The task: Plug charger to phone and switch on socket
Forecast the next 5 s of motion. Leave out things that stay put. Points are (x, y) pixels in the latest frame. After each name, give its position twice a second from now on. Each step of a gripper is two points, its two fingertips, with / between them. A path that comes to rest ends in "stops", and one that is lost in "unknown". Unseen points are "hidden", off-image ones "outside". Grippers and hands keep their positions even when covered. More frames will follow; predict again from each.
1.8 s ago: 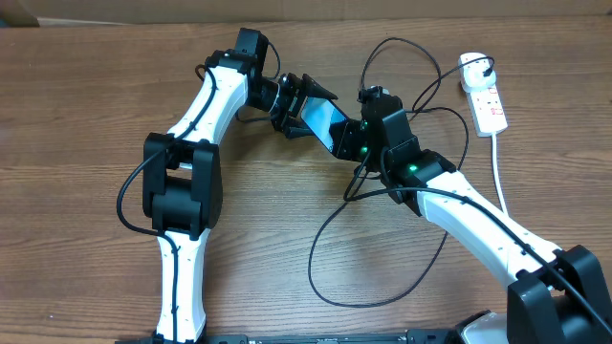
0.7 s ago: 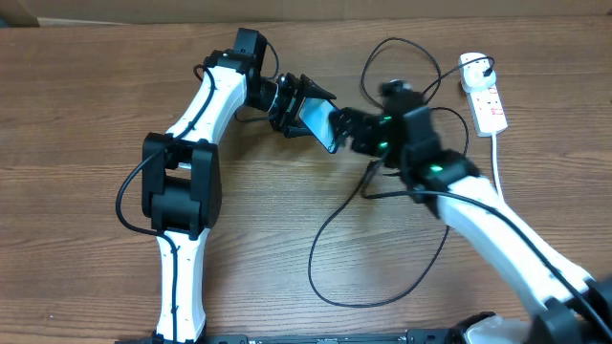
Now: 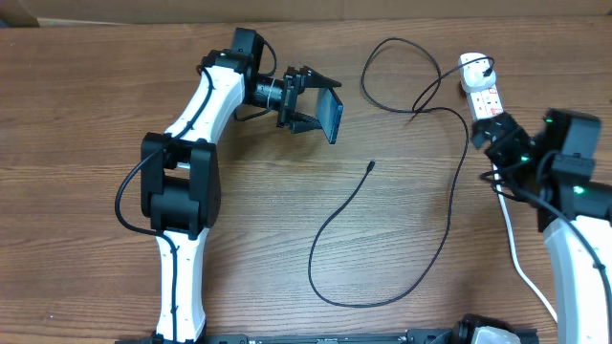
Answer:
blue-screen Galaxy smartphone: (329, 115) (336, 117) (334, 105) (319, 84) (310, 70) (311, 68) (312, 68) (304, 77) (301, 99) (304, 113) (310, 116)
robot's left gripper: (333, 120)/(340, 88) (339, 124)/(346, 90) (340, 103)/(346, 65) (315, 92)/(321, 51) (312, 83)/(316, 41) (313, 80)/(317, 38) (312, 80)/(316, 37) (300, 85)/(307, 47) (290, 117)/(304, 83) (286, 122)/(301, 89) (296, 126)/(310, 93)
robot's right gripper: (479, 129)/(508, 165) (482, 149)/(510, 187) (480, 154)/(509, 191) (479, 158)/(508, 195) (479, 158)/(508, 195) (478, 158)/(507, 196) (457, 153)/(481, 189) (433, 156)/(455, 182) (365, 140)/(391, 143) (330, 130)/(353, 133) (325, 121)/(343, 126)

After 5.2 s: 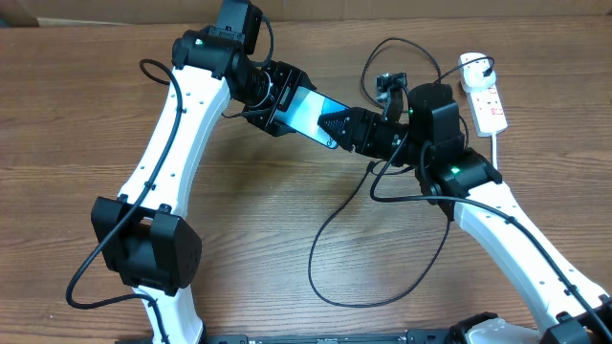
blue-screen Galaxy smartphone: (312, 117) (312, 117) (313, 117) (314, 117) (313, 117) (312, 118) (317, 113) (324, 97) (315, 82) (315, 75) (321, 62)
robot's left gripper: (296, 126)/(311, 94) (297, 127)/(312, 94) (297, 127)/(312, 94) (298, 127)/(313, 94) (298, 127)/(313, 94) (297, 134)/(318, 87) (286, 125)/(309, 79) (250, 73)/(275, 36) (224, 82)/(247, 58) (265, 102)/(290, 90) (255, 70)/(275, 52)
robot's right gripper: (323, 121)/(338, 126) (328, 121)/(336, 124) (329, 123)/(335, 125) (330, 123)/(334, 125) (330, 124)/(331, 125) (330, 127)/(330, 127) (334, 123)/(334, 123) (341, 105)/(341, 105) (333, 97)/(333, 97) (333, 87)/(333, 87) (340, 85)/(340, 85)

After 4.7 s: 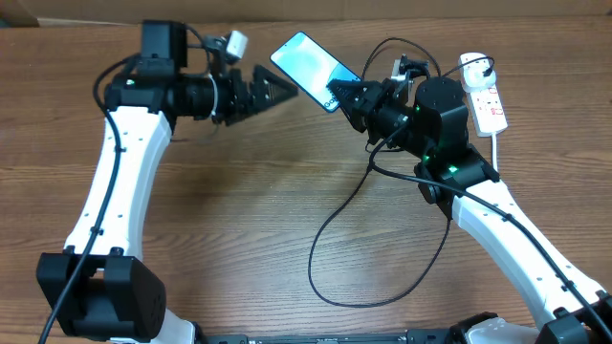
blue-screen Galaxy smartphone: (315, 72) (325, 56) (331, 50) (326, 58) (321, 62) (320, 61) (317, 62) (314, 64) (312, 66) (304, 74) (286, 96)
robot's left gripper: (266, 103)/(291, 89) (282, 58)/(299, 38) (298, 73)/(306, 37) (302, 69)/(305, 40) (303, 64)/(304, 47) (303, 59)/(304, 51) (303, 57)/(304, 53) (304, 56)/(304, 54) (304, 57)/(304, 56) (296, 60)/(296, 60) (271, 82)/(271, 82)
robot's right gripper: (334, 88)/(334, 88) (343, 80)/(343, 81) (347, 70)/(347, 70) (331, 79)/(331, 79) (334, 80)/(334, 80) (334, 80)/(334, 80) (332, 81)/(332, 81) (330, 82)/(330, 82) (324, 72)/(329, 94) (339, 86)/(355, 115) (389, 140)/(417, 167)

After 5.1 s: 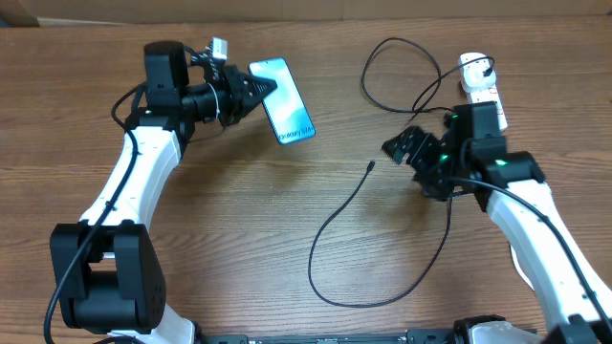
blue-screen Galaxy smartphone: (282, 100) (289, 118) (281, 119) stops
robot's left gripper: (274, 89)/(274, 89) (284, 104)/(284, 104) (271, 102)/(271, 102) stops
robot's right gripper: (386, 151)/(415, 177) (376, 165)/(408, 187) (381, 162)/(409, 180) (377, 161)/(395, 173) (375, 164)/(389, 174) (371, 166)/(384, 176) (368, 169)/(380, 178) (367, 170)/(378, 178) (364, 169)/(374, 177) stops

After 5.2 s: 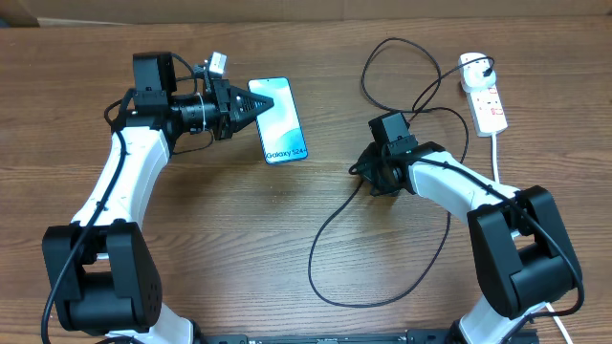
robot's right gripper: (365, 170)/(370, 174) (366, 169)/(370, 173) (368, 169)/(371, 171) (369, 171)/(369, 171) (363, 167)/(363, 167) (358, 161)/(358, 161) (348, 186)/(348, 186) (324, 206)/(324, 206) (319, 203)/(319, 203) (313, 187)/(313, 187) (307, 180)/(307, 180)

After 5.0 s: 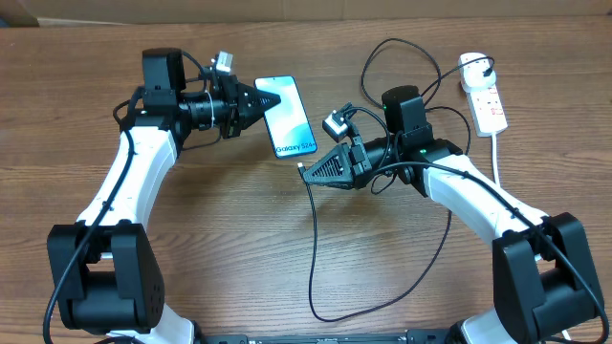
robot's right gripper: (307, 180)/(307, 180) (306, 177)/(306, 177) (305, 173)/(305, 173) (304, 170)/(304, 170) (304, 168)/(304, 168) stops

